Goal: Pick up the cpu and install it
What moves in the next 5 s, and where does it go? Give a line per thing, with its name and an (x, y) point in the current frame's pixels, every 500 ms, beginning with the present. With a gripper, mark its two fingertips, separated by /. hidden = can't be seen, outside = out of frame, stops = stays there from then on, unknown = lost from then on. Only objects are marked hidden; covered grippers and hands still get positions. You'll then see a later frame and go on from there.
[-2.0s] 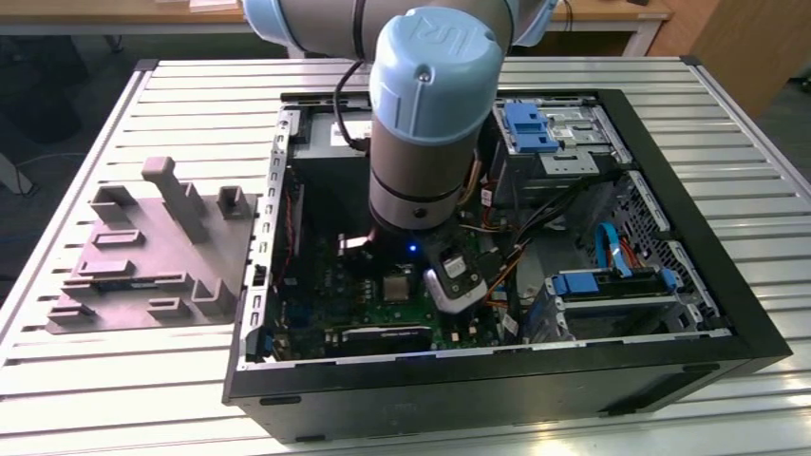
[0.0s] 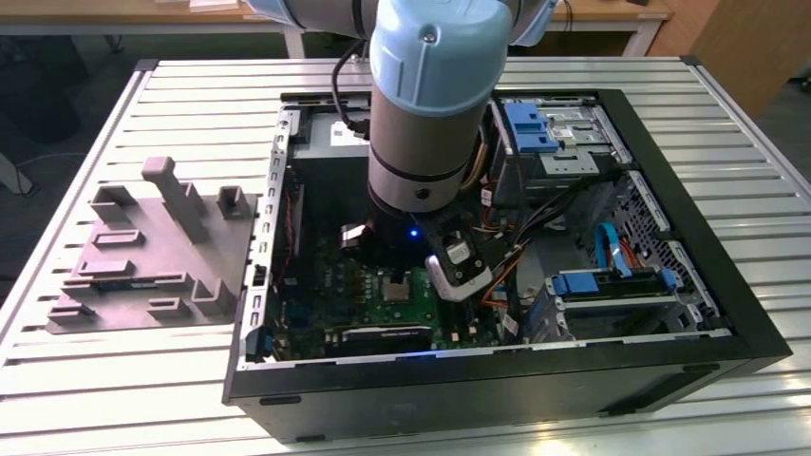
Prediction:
gripper: (400, 280)/(400, 280) (400, 280)/(400, 280) (400, 280)/(400, 280) (400, 275)/(400, 275) (400, 265)/(400, 265) (400, 263)/(399, 263) (400, 265)/(400, 265) (411, 264)/(410, 264) stops

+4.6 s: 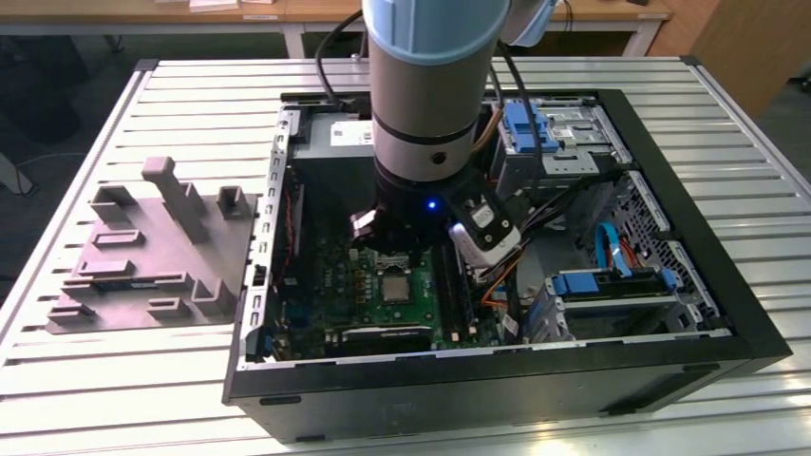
gripper: (416, 263)/(416, 263) (417, 263)/(416, 263) (417, 263)/(416, 263) (417, 263)/(416, 263) (415, 263)/(415, 263) (419, 262)/(419, 263) (427, 254)/(426, 255) (429, 243)/(429, 243) (429, 240)/(429, 240) (428, 241)/(428, 241) (429, 231)/(429, 231)

